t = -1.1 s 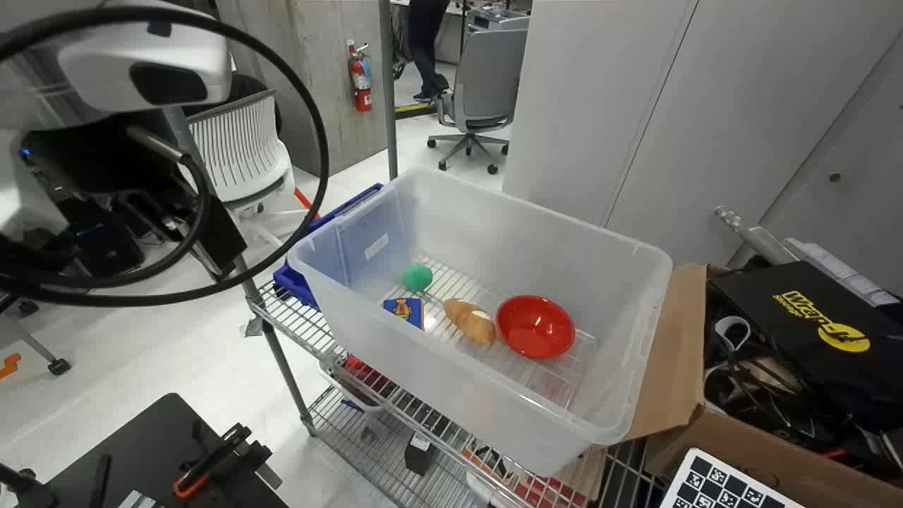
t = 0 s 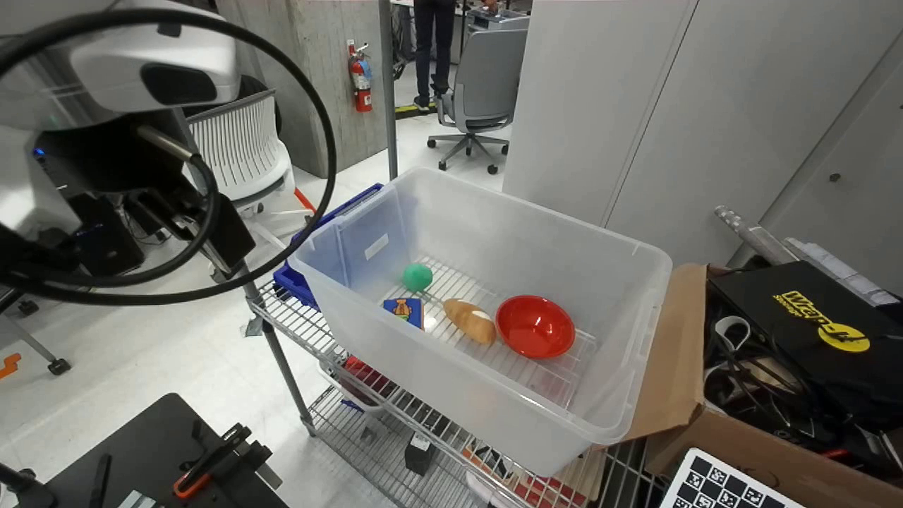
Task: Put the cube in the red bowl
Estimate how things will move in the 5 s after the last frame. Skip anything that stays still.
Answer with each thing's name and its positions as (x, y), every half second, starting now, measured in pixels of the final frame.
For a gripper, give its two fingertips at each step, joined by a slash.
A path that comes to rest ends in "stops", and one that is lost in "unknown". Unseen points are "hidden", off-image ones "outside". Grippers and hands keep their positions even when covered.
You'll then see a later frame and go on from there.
multicolored toy cube: (405, 317) (405, 317) (405, 317) (405, 317) (405, 317) (405, 317) (406, 316) (398, 309) (389, 288) (427, 255) (500, 250)
gripper: (233, 270)/(161, 231) (347, 204)/(288, 170) (421, 202)/(380, 166) (451, 253)/(424, 217) (444, 303)/(419, 270) (432, 326)/(406, 295) (424, 331)/(405, 310) (418, 321)/(414, 317) (405, 286)/(404, 285) (455, 242)/(454, 241) (526, 247)/(525, 245)

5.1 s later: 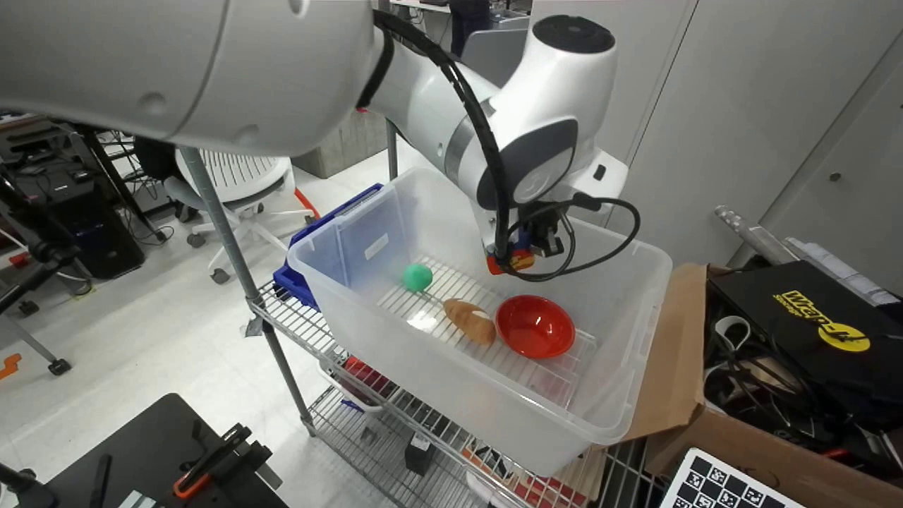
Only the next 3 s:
multicolored toy cube: (509, 250) (540, 276) (533, 298) (531, 312) stops
gripper: (532, 250)/(531, 249) (565, 283)/(565, 281) (552, 305)/(552, 304) (541, 325)/(542, 324) (541, 329)/(542, 328) (534, 333)/(539, 320) (524, 328)/(537, 295)

